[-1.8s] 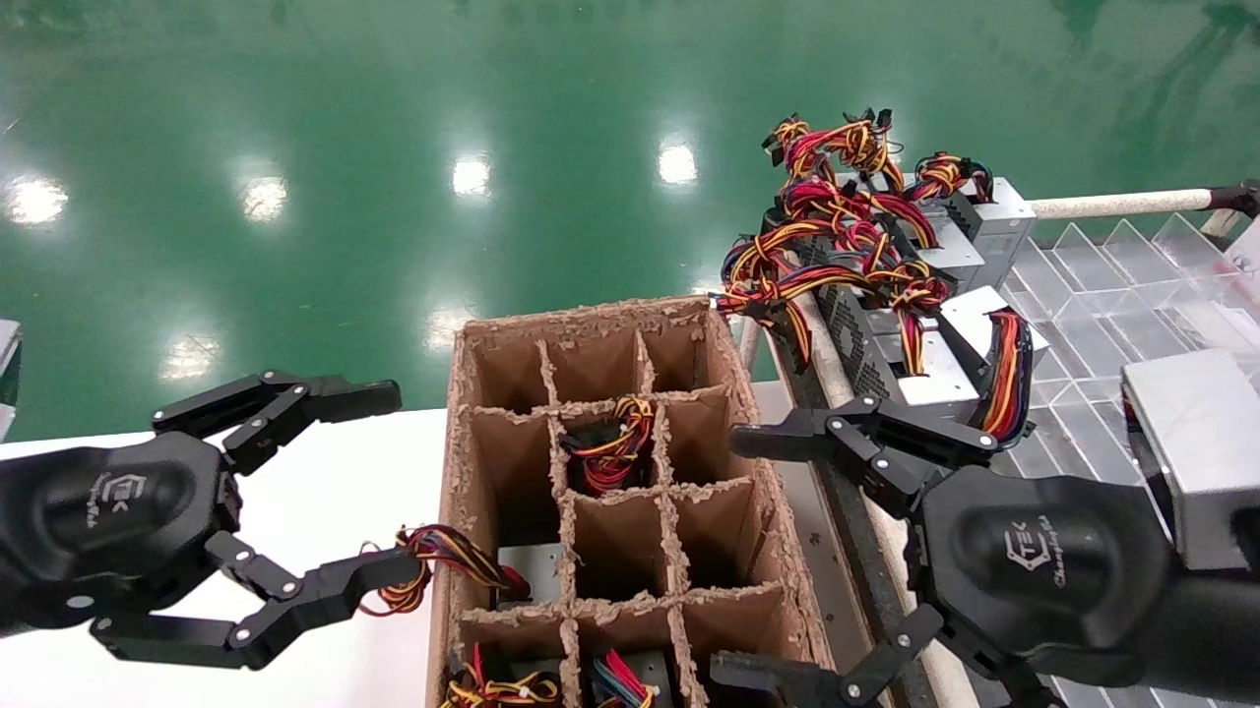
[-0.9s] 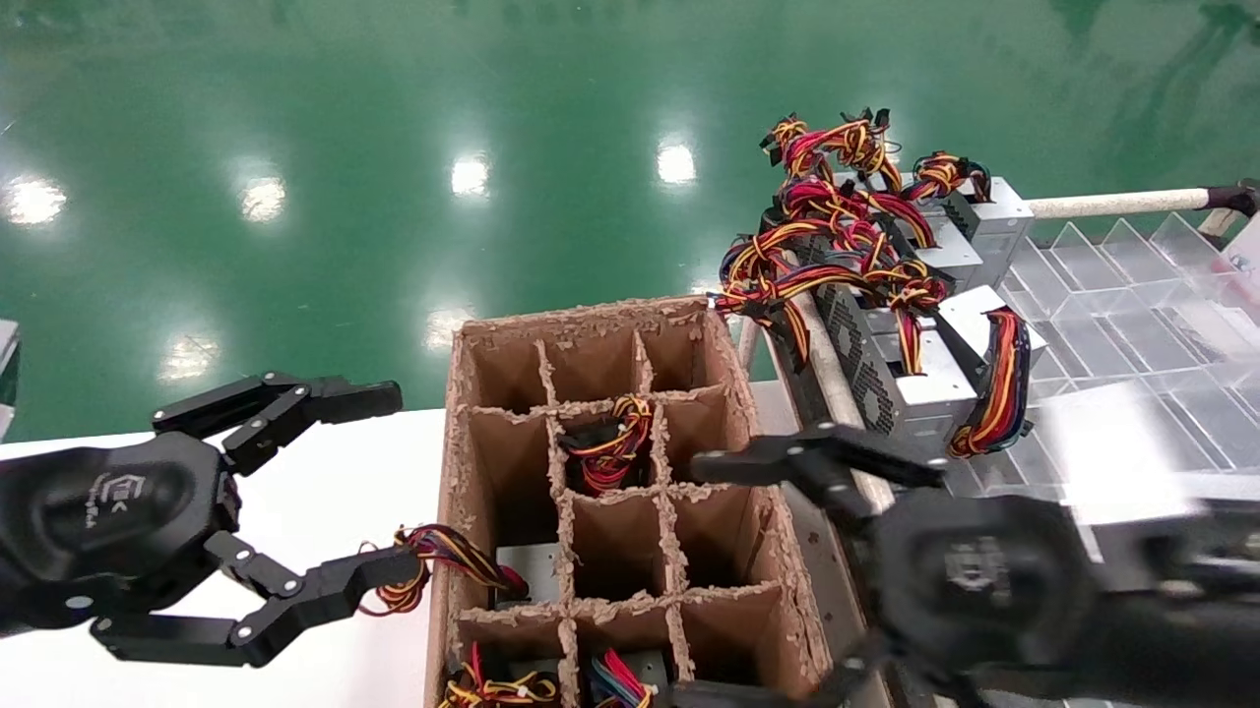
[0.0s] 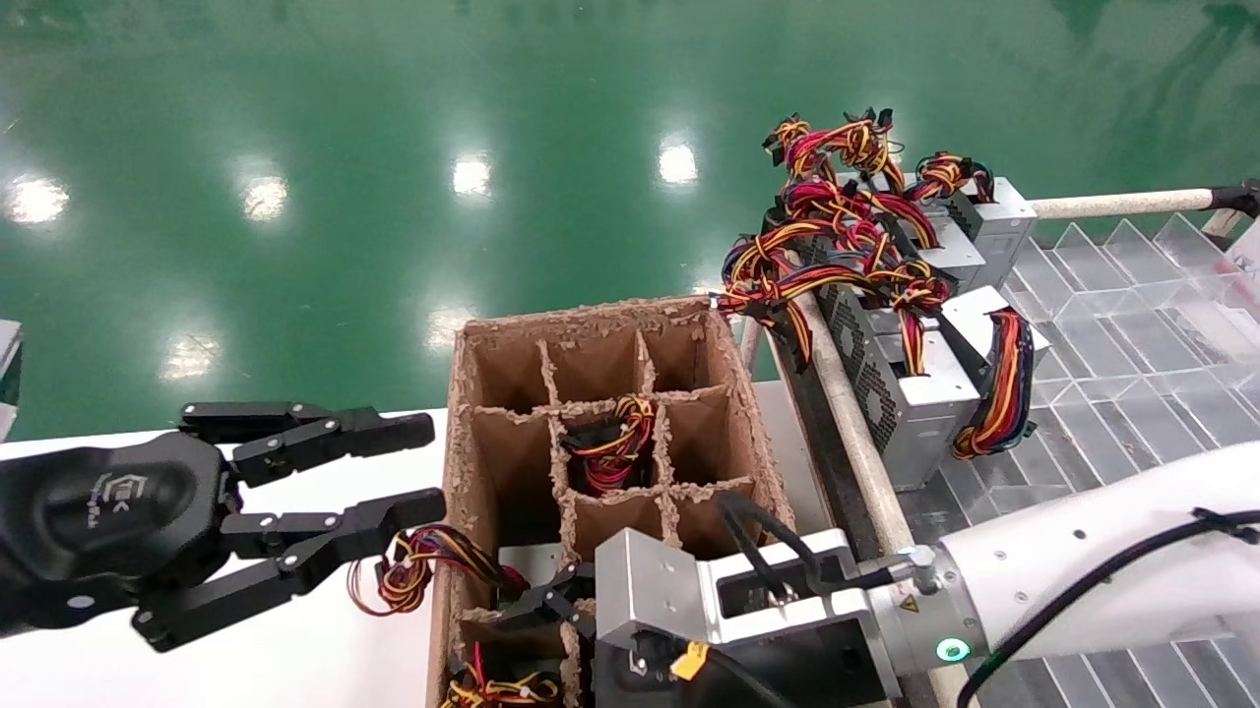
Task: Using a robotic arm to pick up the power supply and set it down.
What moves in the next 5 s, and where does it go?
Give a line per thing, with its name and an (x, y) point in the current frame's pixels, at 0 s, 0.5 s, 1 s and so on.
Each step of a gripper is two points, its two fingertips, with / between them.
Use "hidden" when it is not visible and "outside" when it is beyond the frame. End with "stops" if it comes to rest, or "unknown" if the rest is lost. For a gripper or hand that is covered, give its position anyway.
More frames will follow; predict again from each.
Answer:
grey power supply with coloured cables: (502, 690) (502, 690) (502, 690) (509, 678) (542, 616) (575, 555) (786, 355) (934, 396) (1046, 422) (1028, 432) (994, 436)
robot's left gripper: (434, 504)/(426, 417) (440, 471)/(437, 443) stops
robot's right gripper: outside/(502, 682) outside/(482, 689) outside outside (546, 609)/(546, 598) (631, 328)/(631, 317) (838, 38)/(839, 25) (1084, 94)/(1086, 84) (1192, 208)/(1194, 201) (1149, 255)/(1151, 249) (1110, 219)/(1112, 214)

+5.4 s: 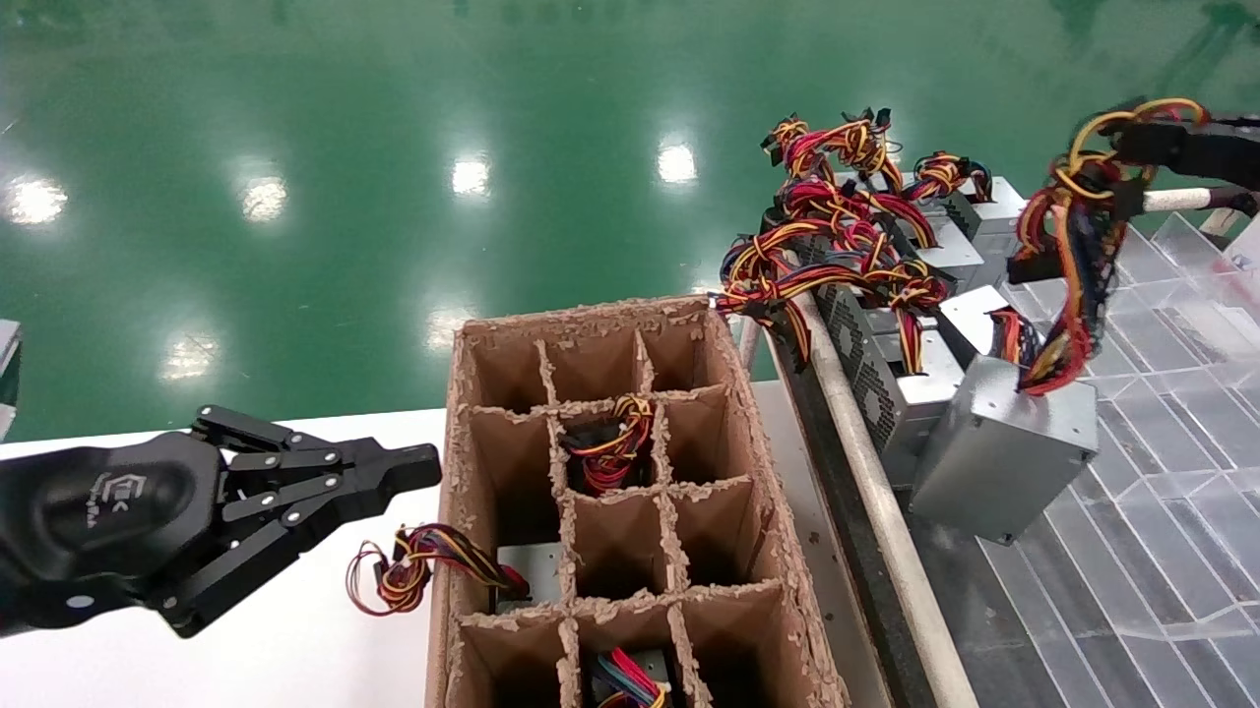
grey power supply with coloured cables: (1016, 417) (994, 417) (994, 419) (1012, 432) (1036, 460) (1026, 482) (987, 464) (973, 452) (966, 445) stops
robot's right gripper: (1109, 172)/(1111, 169) (1045, 148)/(1047, 146) (968, 179)/(971, 177) (977, 219)/(980, 217) (1034, 252)/(1038, 250) (1087, 264)/(1091, 262) (988, 224)/(992, 222) (958, 210)/(962, 207) (933, 228)/(936, 225) (930, 250)/(939, 242) (957, 265)/(986, 237)

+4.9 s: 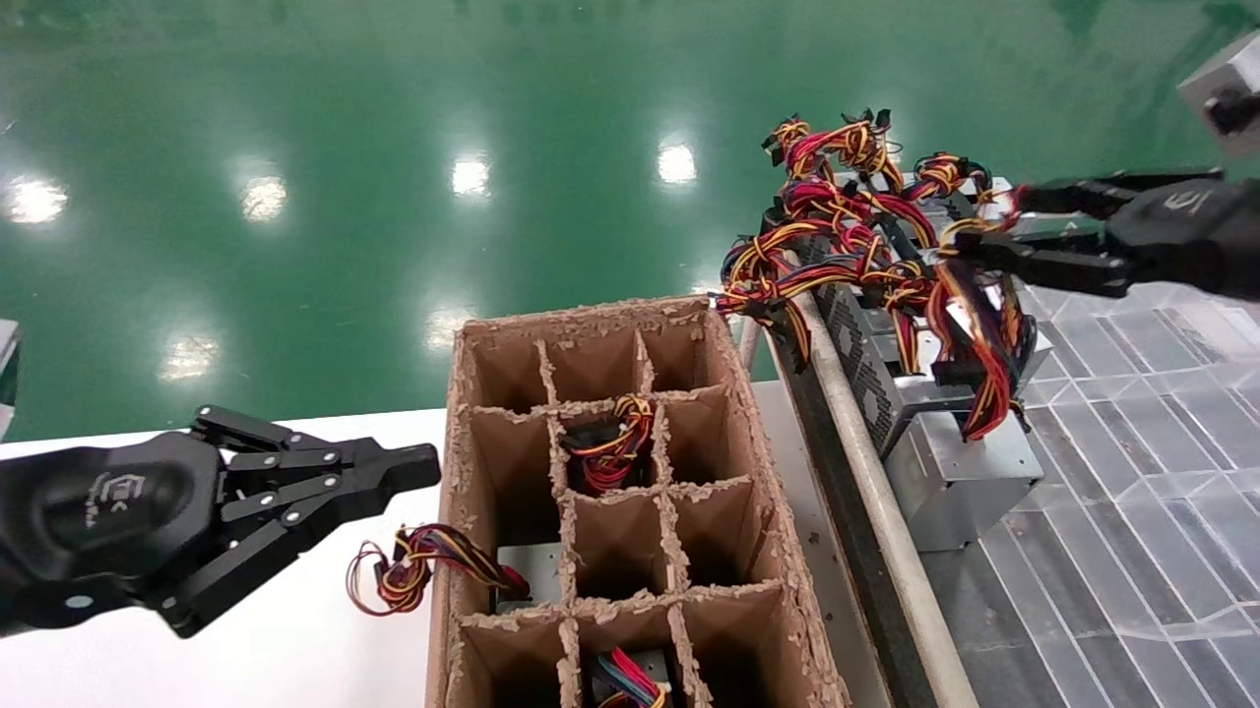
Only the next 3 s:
robot's left gripper: (440, 461)/(439, 453) (440, 461)/(439, 453) (440, 461)/(439, 453) (440, 461)/(439, 453) (440, 468)/(438, 446) (436, 499)/(428, 420) (420, 535)/(409, 397)
robot's right gripper: (956, 260)/(980, 238) (933, 287)/(980, 245) (904, 245)/(954, 198) (833, 316)/(873, 247) (773, 418)/(801, 322) (739, 534)/(756, 403) (730, 666)/(735, 489)

